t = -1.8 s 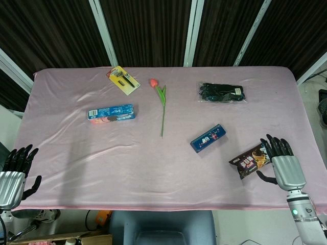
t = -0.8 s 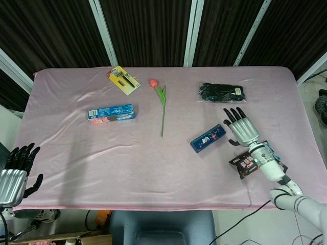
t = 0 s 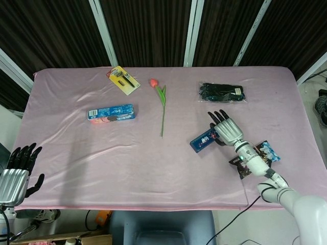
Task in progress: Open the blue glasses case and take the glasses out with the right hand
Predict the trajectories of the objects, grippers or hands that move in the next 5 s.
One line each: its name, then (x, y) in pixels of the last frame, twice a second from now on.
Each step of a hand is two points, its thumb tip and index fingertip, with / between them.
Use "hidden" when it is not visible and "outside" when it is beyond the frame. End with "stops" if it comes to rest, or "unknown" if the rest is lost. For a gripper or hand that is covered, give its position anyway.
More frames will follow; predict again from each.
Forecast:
blue glasses case: (207, 138) (207, 138) (207, 137) (206, 137) (205, 136) (203, 134) (201, 131) (201, 131) (196, 137) (201, 148) (209, 151)
wire-frame glasses: hidden hidden hidden hidden (204, 137) (204, 137) (204, 137) (204, 137) (199, 143) (206, 147) (212, 145)
left robot hand: (42, 175)/(41, 148) (42, 175)/(41, 148) (44, 175)/(43, 148) (44, 175)/(43, 148) (44, 175)/(43, 148) (44, 175)/(44, 148) (46, 176)/(45, 149) (46, 176)/(45, 149) (46, 176)/(46, 149) (51, 177)/(52, 150) (52, 177)/(53, 150)
right robot hand: (215, 140)/(211, 127) (215, 139)/(211, 127) (214, 139)/(211, 126) (213, 138)/(210, 126) (211, 132)/(207, 121) (206, 127)/(201, 112) (201, 131)/(195, 111) (204, 155)/(195, 137) (197, 165)/(188, 148) (216, 172)/(208, 155) (230, 166)/(223, 151)

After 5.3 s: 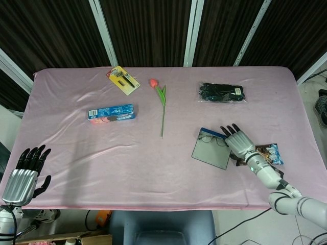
blue glasses case: (213, 148) (218, 140) (218, 140) (218, 140) (218, 140) (217, 140) (216, 141) (210, 138) (207, 138) (211, 130) (219, 123)
wire-frame glasses: (214, 140) (215, 133) (215, 133) (215, 133) (215, 134) (214, 134) (212, 133) (209, 133) (210, 142) (216, 148) (216, 148)
right robot hand: (230, 156)/(225, 141) (223, 140)/(218, 126) (219, 134)/(215, 120) (212, 131)/(210, 118) (213, 131)/(211, 119) (212, 131)/(211, 120) (211, 130)/(210, 119) (207, 127)/(206, 116) (204, 128)/(201, 116) (211, 122)/(207, 110) (221, 117)/(217, 104)

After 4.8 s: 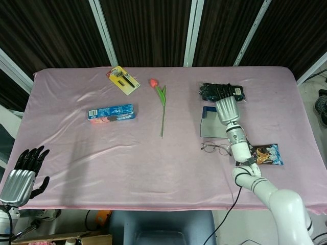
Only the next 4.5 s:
wire-frame glasses: (216, 148) (216, 148) (216, 148) (216, 148) (216, 148) (216, 148) (213, 148) (198, 144) (160, 150) (151, 150)
left robot hand: (48, 178)/(49, 150) (50, 177)/(51, 150) (50, 178)/(51, 151) (49, 178)/(50, 151) (49, 178)/(50, 151) (48, 178)/(49, 151) (48, 178)/(49, 150) (47, 177)/(48, 150) (43, 177)/(42, 149) (42, 178)/(42, 150)
right robot hand: (221, 116)/(217, 104) (220, 118)/(218, 104) (215, 144)/(213, 129) (219, 149)/(217, 137) (220, 149)/(219, 140) (217, 149)/(217, 141) (212, 149)/(212, 142) (195, 145)/(195, 138) (159, 150)/(157, 142) (154, 151)/(149, 138)

